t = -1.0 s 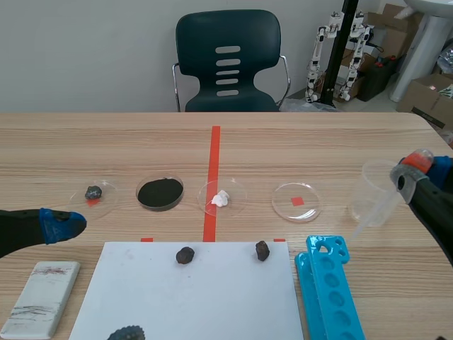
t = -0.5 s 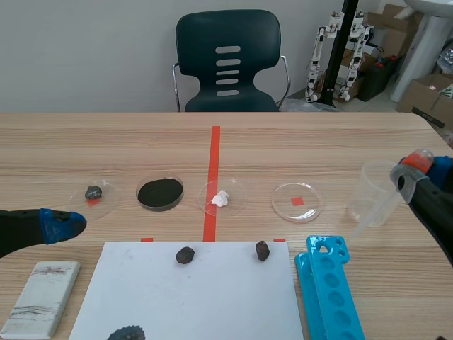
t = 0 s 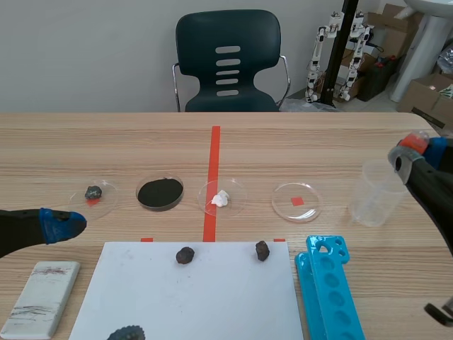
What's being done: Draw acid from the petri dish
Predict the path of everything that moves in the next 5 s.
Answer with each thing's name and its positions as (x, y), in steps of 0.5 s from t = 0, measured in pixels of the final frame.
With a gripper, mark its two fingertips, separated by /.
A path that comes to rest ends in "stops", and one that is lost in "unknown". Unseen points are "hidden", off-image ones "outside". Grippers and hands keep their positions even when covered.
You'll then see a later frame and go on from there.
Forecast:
clear plastic pipette with red-taped bulb: (390, 173) (380, 108) (352, 133) (324, 158) (299, 180) stops
robot's right gripper: (402, 157)/(404, 155) (392, 91)/(394, 90) (363, 106)/(365, 105) (326, 146)/(328, 145) (305, 161)/(307, 161) stops

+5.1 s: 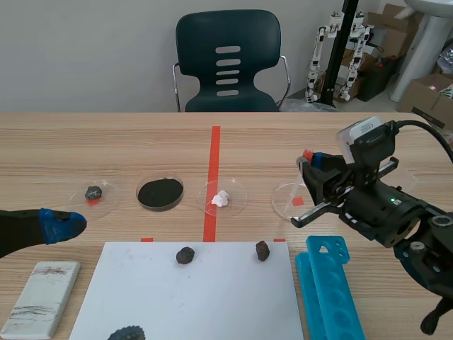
clear plastic pipette with red-taped bulb: (297, 181) (297, 181) (297, 181) (311, 169) (321, 143) (331, 127) (340, 130) (349, 133) stops
robot's right gripper: (302, 162)/(306, 160) (302, 162)/(306, 160) (302, 162)/(306, 160) (317, 154)/(321, 152) (326, 114)/(331, 112) (344, 93)/(349, 90) (355, 106)/(361, 102) stops

